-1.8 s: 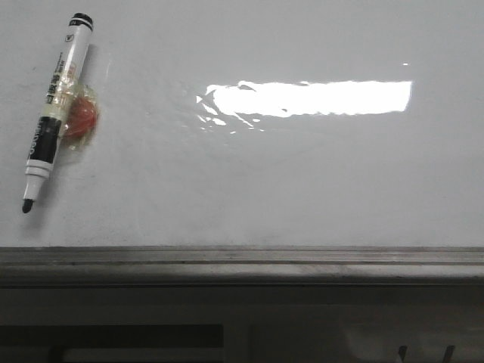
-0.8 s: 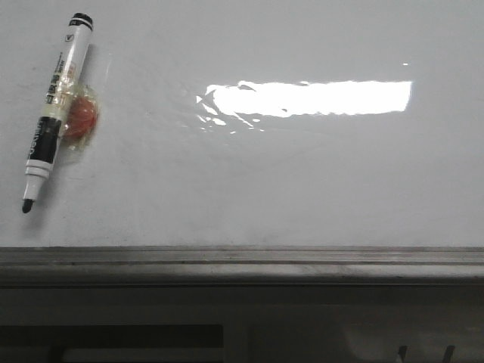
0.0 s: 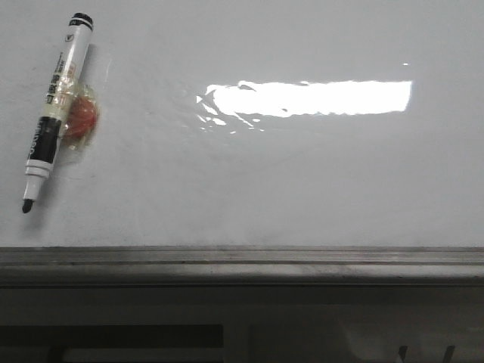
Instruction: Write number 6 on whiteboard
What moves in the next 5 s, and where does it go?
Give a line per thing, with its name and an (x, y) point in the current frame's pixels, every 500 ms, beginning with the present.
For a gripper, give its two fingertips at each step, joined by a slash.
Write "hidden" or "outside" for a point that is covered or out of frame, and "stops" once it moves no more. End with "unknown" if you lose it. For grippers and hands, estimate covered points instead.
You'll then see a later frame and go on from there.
whiteboard marker with taped red magnet: (59, 112) (59, 112) (59, 112) (59, 112) (59, 112) (59, 112) (59, 112) (69, 114) (81, 119) (96, 114) (138, 101)
left gripper: outside outside outside outside outside outside outside (87, 157)/(67, 152) (87, 162)/(73, 149) (96, 164)/(82, 149) (124, 165)/(112, 147)

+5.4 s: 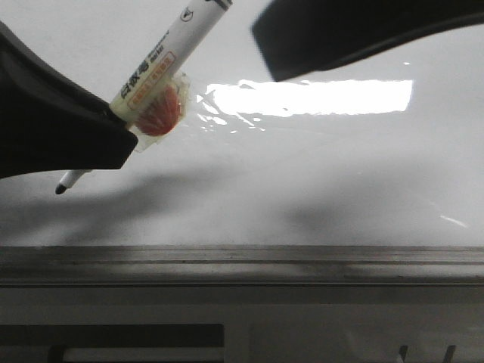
whiteboard marker with taped red magnet: (146, 86) (152, 83) (159, 80) (167, 79) (192, 59) (227, 20) (231, 28) (209, 80) (209, 68) (206, 50) (204, 76)
left gripper: (129, 152)/(116, 135) (136, 149)/(122, 130) (142, 146)/(128, 125) (143, 153)/(124, 117) (138, 166)/(112, 109) outside outside outside outside outside (183, 133)/(134, 81)
right gripper: (263, 54)/(283, 61) (208, 52)/(245, 52) (154, 49)/(208, 43) (128, 48)/(190, 38) (163, 32)/(218, 24) (200, 5)/(247, 0) outside (190, 53)/(238, 50) (188, 41)/(237, 36) (181, 23)/(235, 14) (173, 47)/(233, 35)

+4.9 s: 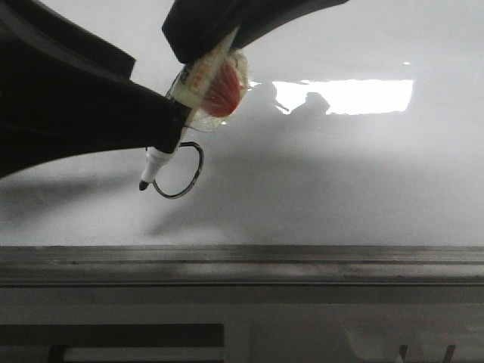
whiteboard marker with taped red magnet: (203, 76) (204, 78) (204, 79) (77, 80) (60, 117) stops
left gripper: (181, 130)/(130, 74) (191, 147)/(151, 107) (201, 163)/(172, 139) (101, 141)/(76, 146) (86, 172)/(54, 188) (95, 171)/(54, 193) (76, 143)/(45, 162) outside outside outside outside
right gripper: (172, 47)/(233, 35) (173, 48)/(234, 34) (174, 48)/(234, 34) (170, 45)/(245, 51) (172, 45)/(247, 50) (172, 45)/(247, 50) (172, 45)/(247, 50) (214, 18)/(233, 20) outside outside outside

